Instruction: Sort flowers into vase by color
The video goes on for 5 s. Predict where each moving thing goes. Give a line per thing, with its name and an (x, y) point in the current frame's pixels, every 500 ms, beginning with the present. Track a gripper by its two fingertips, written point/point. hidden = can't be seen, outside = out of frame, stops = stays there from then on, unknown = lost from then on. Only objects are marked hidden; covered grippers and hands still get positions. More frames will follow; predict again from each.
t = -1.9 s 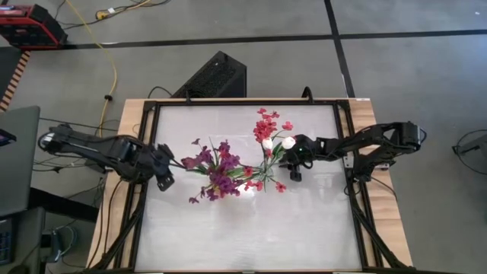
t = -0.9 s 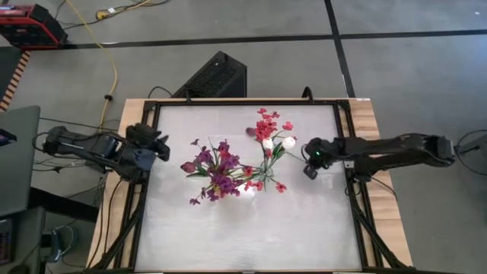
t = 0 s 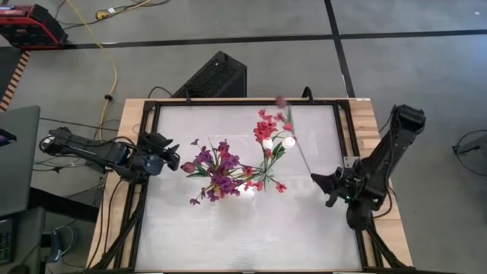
dark purple tulip: (294, 133) (284, 139) (279, 149) (279, 158) (279, 158) (279, 158) (279, 158) (285, 146) (292, 133) (304, 123) (302, 147)
robot's left gripper: (174, 140)/(179, 145) (175, 142)/(180, 146) (176, 143)/(181, 147) (176, 143)/(181, 147) (177, 144)/(182, 148) (178, 145)/(183, 149) (178, 146)/(183, 150) stops
robot's right gripper: (311, 175)/(311, 175) (310, 171)/(310, 170) (313, 135)/(313, 135) (320, 148)/(321, 147) (296, 166)/(298, 164) (284, 163)/(289, 157) (279, 164)/(285, 158) (284, 162)/(285, 161) (299, 144)/(299, 144) (316, 125)/(316, 125) (314, 175)/(314, 175)

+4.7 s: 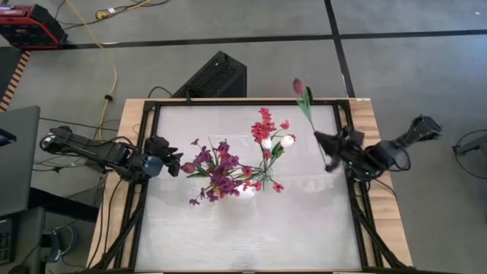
dark purple tulip: (310, 119) (297, 166) (284, 214) (271, 261) (259, 261) (253, 261) (249, 260) (248, 258) (239, 249) (219, 219) (210, 199)
robot's left gripper: (179, 149)/(183, 154) (179, 150)/(183, 154) (172, 182)/(176, 187) (189, 231)/(188, 236) (223, 247)/(221, 257) (258, 254)/(258, 265) (262, 247)/(263, 258) (261, 250)/(261, 251) (256, 243)/(256, 243) (226, 211)/(226, 211) (216, 200)/(216, 200)
robot's right gripper: (315, 132)/(315, 132) (311, 209)/(311, 209) (290, 242)/(290, 242) (280, 252)/(280, 252) (266, 253)/(266, 253) (264, 252)/(264, 252) (263, 249)/(263, 249) (262, 248)/(262, 248) (260, 243)/(258, 235) (266, 237)/(266, 223) (265, 236)/(265, 222)

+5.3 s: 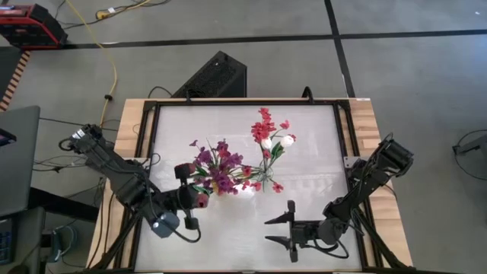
dark purple tulip: (208, 193) (212, 192) (207, 189) (207, 187) (206, 185) (205, 183) (208, 181) (212, 179) (215, 175) (220, 174) (227, 174)
yellow vase with purple flowers: (217, 170) (218, 170) (218, 170) (218, 170) (218, 170) (218, 170) (218, 170) (222, 170) (225, 171) (229, 171) (235, 173)
robot's left gripper: (213, 191)/(213, 191) (215, 188)/(215, 188) (210, 187)/(210, 187) (209, 185)/(209, 185) (209, 185)/(209, 185) (207, 184)/(207, 184) (210, 182)/(210, 182) (213, 181)/(213, 181) (215, 180)/(215, 180) stops

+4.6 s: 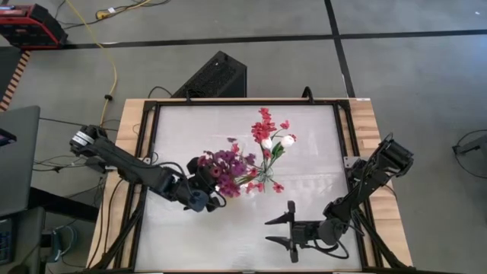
dark purple tulip: (221, 174) (228, 175) (235, 176) stops
yellow vase with purple flowers: (230, 171) (236, 174) (243, 177) stops
robot's left gripper: (220, 180)/(220, 180) (213, 177)/(215, 183) (200, 170)/(202, 178) (200, 176)/(202, 183) (213, 163)/(214, 170) (211, 143)/(212, 150) (197, 135)/(199, 142) (191, 135)/(194, 140) (191, 137)/(194, 142) (191, 143)/(194, 148) (191, 143)/(194, 148)
robot's right gripper: (266, 237)/(265, 223) (266, 237)/(266, 223) (266, 237)/(266, 223) (272, 221)/(271, 208) (278, 189)/(280, 177) (280, 158)/(283, 148) (289, 150)/(292, 140) (292, 150)/(293, 147) (294, 148)/(294, 148) (292, 144)/(292, 144) (296, 136)/(297, 135)

